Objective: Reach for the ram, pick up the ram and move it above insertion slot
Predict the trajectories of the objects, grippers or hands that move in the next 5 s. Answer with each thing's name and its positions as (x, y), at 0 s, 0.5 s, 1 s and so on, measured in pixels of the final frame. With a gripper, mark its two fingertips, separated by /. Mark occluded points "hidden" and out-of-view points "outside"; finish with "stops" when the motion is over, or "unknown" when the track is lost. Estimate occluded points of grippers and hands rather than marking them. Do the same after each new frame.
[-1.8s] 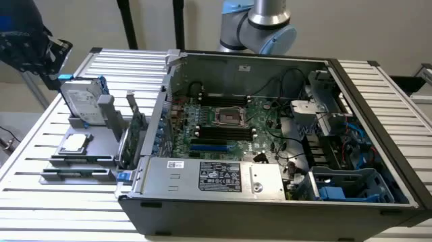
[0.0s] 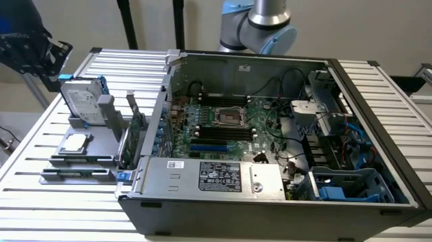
gripper: (47, 88)/(47, 88) (47, 96)/(47, 96) (50, 105)/(50, 105) (54, 113)/(54, 113) (55, 120)/(55, 120) (55, 125)/(55, 125) (55, 128)/(54, 128) stops

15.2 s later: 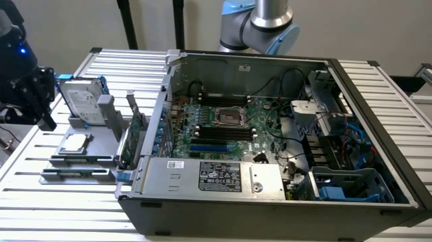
gripper: (50, 132)/(50, 132) (50, 131)/(50, 132) (52, 127)/(49, 136) (53, 127)/(49, 139) (55, 130)/(51, 142) (58, 133)/(54, 145) (60, 136)/(56, 148) (62, 139)/(58, 151) (63, 141)/(60, 153) (65, 144)/(62, 156) (67, 147)/(64, 158)

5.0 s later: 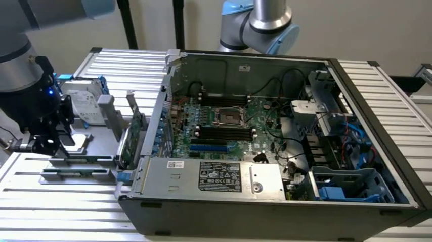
gripper: (67, 147)/(64, 158) (69, 149)/(66, 161) (70, 152)/(67, 163) (72, 154)/(69, 166) (73, 157)/(70, 168) (74, 158)/(71, 170) (74, 160)/(72, 172) (75, 162)/(72, 173) (76, 163)/(73, 175) stops

